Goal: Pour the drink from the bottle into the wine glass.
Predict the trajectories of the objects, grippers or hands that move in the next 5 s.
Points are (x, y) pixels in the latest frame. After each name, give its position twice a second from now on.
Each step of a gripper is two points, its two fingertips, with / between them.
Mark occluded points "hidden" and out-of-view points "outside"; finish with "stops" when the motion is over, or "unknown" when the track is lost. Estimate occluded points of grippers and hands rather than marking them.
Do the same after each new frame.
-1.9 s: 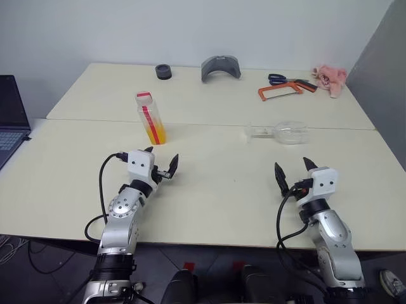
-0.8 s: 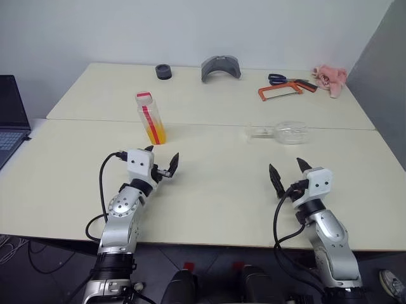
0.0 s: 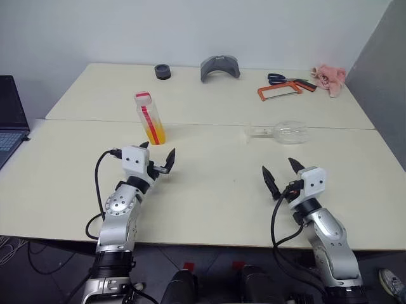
clear bottle with orange drink: (151, 120) (151, 120) (151, 120) (151, 120) (151, 120) (151, 120) (152, 120) (153, 119) (174, 123) (218, 149) (237, 162)
white bottle cap with red stripe: (144, 98) (144, 98) (144, 98) (144, 98) (144, 98) (144, 98) (146, 97) (148, 97) (169, 100) (218, 126) (241, 141)
left gripper: (148, 141)/(174, 148) (143, 127)/(173, 130) (135, 123)/(164, 125) (134, 119)/(162, 120) (132, 111)/(161, 111) (132, 103)/(162, 103) (135, 99)/(162, 100) (139, 100)/(160, 101) (163, 104)/(183, 106) (223, 131)/(234, 141) (251, 147)/(257, 161)
right gripper: (263, 165)/(288, 158) (236, 171)/(258, 153) (233, 174)/(252, 155) (225, 165)/(245, 146) (217, 161)/(237, 140) (214, 159)/(233, 138) (213, 157)/(232, 136) (213, 157)/(232, 136) (223, 158)/(243, 135) (230, 159)/(251, 134) (230, 151)/(253, 129)

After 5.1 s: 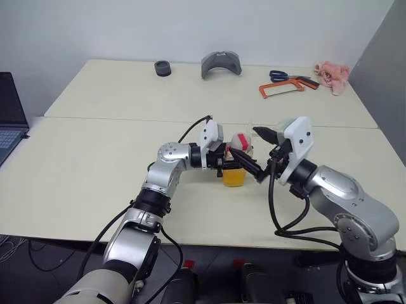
clear bottle with orange drink: (237, 163) (236, 165) (235, 173) (237, 167) (238, 166) (239, 167) (241, 168) (242, 167) (243, 164) (241, 164) (237, 167)
white bottle cap with red stripe: (241, 142) (240, 146) (239, 156) (241, 149) (242, 148) (243, 149) (244, 150) (245, 149) (246, 145) (244, 145) (241, 148)
left gripper: (251, 148)/(257, 162) (250, 151)/(255, 165) (250, 161)/(254, 177) (251, 153)/(256, 168) (251, 152)/(257, 167) (253, 153)/(258, 169) (255, 156)/(260, 171) (256, 154)/(261, 169) (256, 150)/(262, 165) (255, 150)/(259, 165) (251, 155)/(255, 170)
right gripper: (229, 148)/(252, 128) (231, 146)/(243, 136) (235, 164)/(236, 145) (230, 162)/(248, 136) (228, 150)/(254, 131) (230, 153)/(252, 132) (235, 162)/(249, 135) (243, 159)/(256, 131) (236, 148)/(256, 131) (233, 147)/(246, 135) (233, 159)/(238, 138)

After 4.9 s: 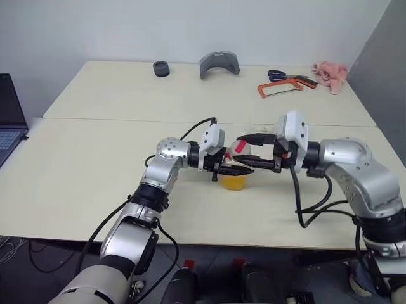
right gripper: (232, 157)/(236, 139) (237, 166)/(247, 137) (230, 150)/(247, 127) (233, 148)/(252, 128) (238, 151)/(256, 131) (241, 161)/(257, 139) (235, 159)/(252, 136) (233, 150)/(252, 128) (237, 151)/(256, 130) (240, 152)/(260, 131) (243, 157)/(260, 135)

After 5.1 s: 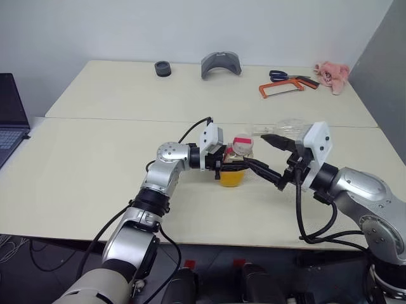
clear bottle with orange drink: (236, 162) (237, 162) (239, 163) (239, 163) (238, 163) (236, 163) (226, 154) (185, 127) (160, 122) (155, 123) (155, 123)
white bottle cap with red stripe: (243, 143) (244, 143) (246, 143) (245, 143) (252, 139) (282, 130) hidden (292, 196) hidden hidden hidden
left gripper: (249, 150)/(254, 165) (250, 150)/(255, 165) (252, 151)/(257, 165) (252, 151)/(257, 165) (251, 151)/(257, 165) (249, 150)/(255, 164) (235, 139)/(243, 152) (181, 109)/(198, 116) (150, 105)/(170, 108) (145, 117)/(174, 123) (144, 133)/(171, 138)
right gripper: (243, 158)/(260, 136) (239, 157)/(256, 136) (235, 146)/(252, 127) (233, 149)/(248, 131) (241, 143)/(252, 129) (274, 143)/(289, 134) (279, 186)/(301, 177) (238, 169)/(256, 147) (193, 156)/(209, 132) (191, 163)/(207, 139) (199, 176)/(216, 153)

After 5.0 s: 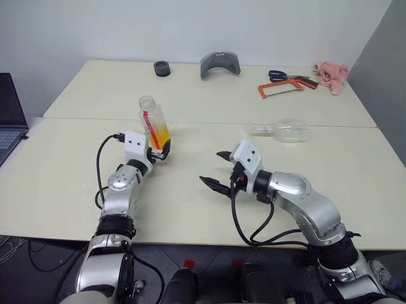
clear bottle with orange drink: (155, 123) (155, 123) (155, 123) (149, 124) stops
clear wine glass: (278, 132) (278, 132) (278, 132) (273, 130) (271, 129) (271, 129) (256, 126) (230, 121) (206, 130) (211, 128) (213, 128)
left gripper: (144, 133)/(171, 138) (142, 147)/(167, 155) (172, 148)/(188, 167) (189, 151)/(200, 175) (187, 150)/(198, 175) (188, 149)/(198, 173) (184, 148)/(196, 171) (177, 149)/(191, 170) (171, 146)/(187, 166) stops
right gripper: (199, 176)/(216, 153) (211, 184)/(229, 164) (231, 155)/(253, 157) (249, 135)/(272, 146) (250, 120)/(269, 133) (258, 123)/(270, 128) (246, 125)/(253, 127) (221, 126)/(229, 127) (200, 139)/(209, 139) (206, 137)/(215, 136) (199, 141)/(220, 132)

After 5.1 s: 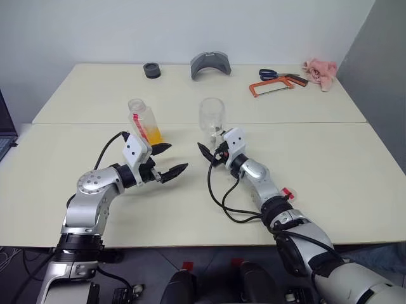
clear bottle with orange drink: (147, 124) (147, 124) (148, 124) (155, 123) (155, 123) (155, 123) (161, 115) (170, 100) (180, 86) (186, 80) (191, 79)
left gripper: (172, 144)/(188, 163) (170, 141)/(188, 160) (157, 146)/(179, 161) (131, 146)/(156, 155) (136, 130)/(160, 138) (142, 122)/(166, 130) (152, 110)/(173, 119) (165, 93)/(182, 105) (179, 76)/(190, 91) (191, 66)/(198, 85) (193, 68)/(199, 87)
right gripper: (197, 142)/(221, 131) (210, 160)/(228, 146) (219, 187)/(234, 166) (213, 193)/(227, 165) (207, 188)/(221, 157) (204, 183)/(218, 152) (208, 173)/(224, 143) (216, 157)/(235, 131) (224, 142)/(246, 120) (229, 137)/(252, 117) (229, 137)/(252, 117)

